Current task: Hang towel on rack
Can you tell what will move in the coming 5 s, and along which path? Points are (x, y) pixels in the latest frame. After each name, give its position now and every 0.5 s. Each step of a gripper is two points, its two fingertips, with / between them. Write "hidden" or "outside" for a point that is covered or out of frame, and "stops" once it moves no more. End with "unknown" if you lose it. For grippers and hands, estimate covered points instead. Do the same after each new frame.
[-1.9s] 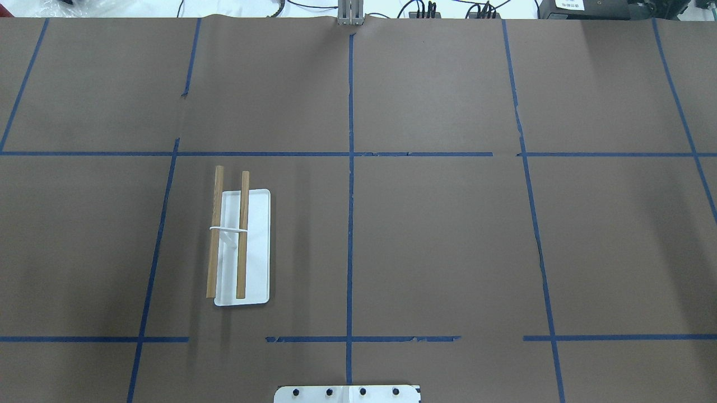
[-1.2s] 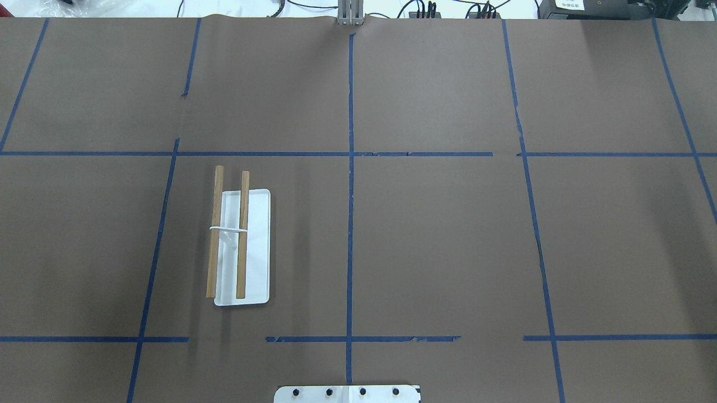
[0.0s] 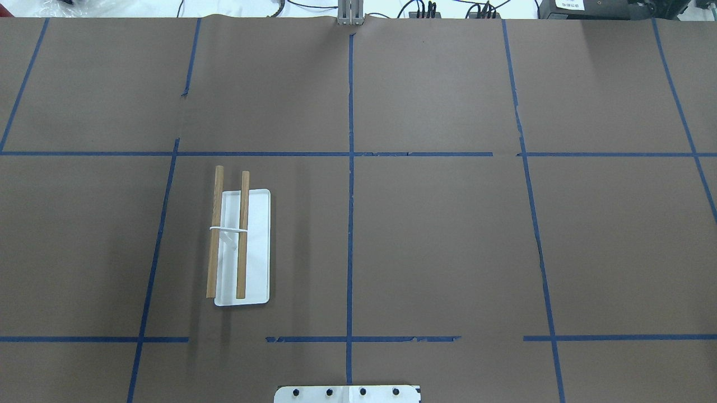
purple towel: hidden hidden hidden hidden hidden hidden (715, 206) (699, 188) (642, 168) (556, 156) (467, 153)
robot's left gripper: outside outside outside outside outside outside outside outside (5, 63)/(45, 74) (160, 75)/(203, 58) (252, 89)/(281, 62)
robot's right gripper: outside outside outside outside outside outside outside outside outside (625, 106)/(625, 106) (493, 110)/(493, 111)

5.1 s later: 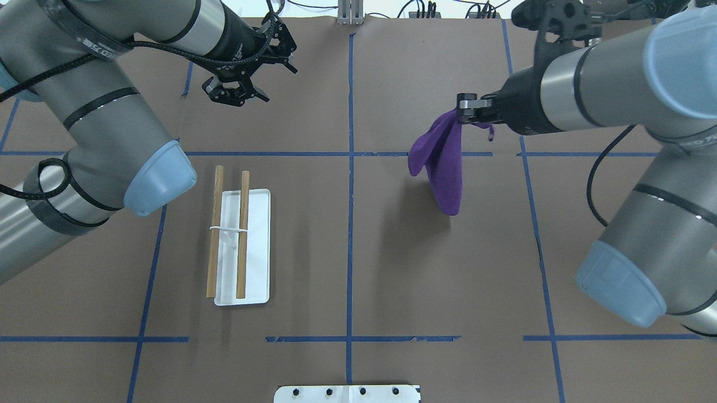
purple towel: (440, 158) (387, 180) (375, 186) (370, 190) (364, 194) (358, 197) (359, 195) (343, 204) (307, 206) (264, 198) (221, 187)
robot's left gripper: (266, 96)/(293, 69) (290, 130)/(315, 103) (313, 161)/(340, 136) (324, 168)/(352, 143) (327, 169)/(354, 145) (331, 171)/(352, 153) (341, 163)/(342, 162) (340, 163)/(341, 162) (294, 169)/(294, 168) (211, 165)/(212, 165) (145, 165)/(146, 165)
robot's right gripper: (462, 117)/(462, 117) (401, 139)/(402, 139) (374, 147)/(375, 147) (364, 154)/(364, 154) (360, 156)/(360, 156) (359, 156)/(359, 156) (359, 157)/(359, 157) (356, 167)/(378, 156) (409, 156)/(451, 140) (521, 141)/(558, 116) (642, 131)/(674, 100)

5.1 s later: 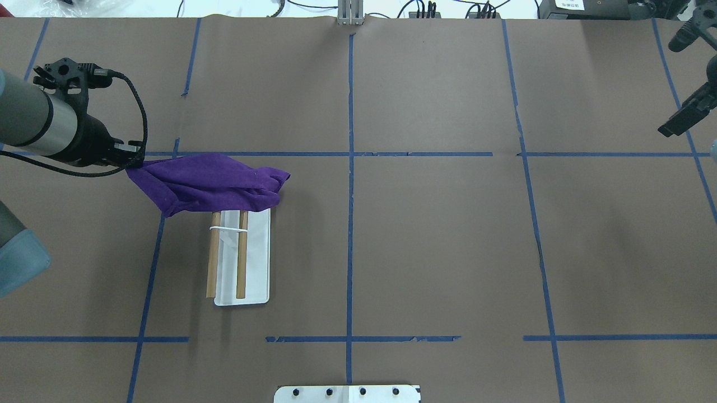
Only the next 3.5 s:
purple towel: (208, 184) (226, 186) (237, 188) stops
robot's left gripper: (140, 166)/(141, 166) (124, 164)/(149, 166) (23, 111)/(73, 128) outside outside outside stops
robot's right gripper: (658, 131)/(689, 100) (709, 145)/outside outside outside outside stops

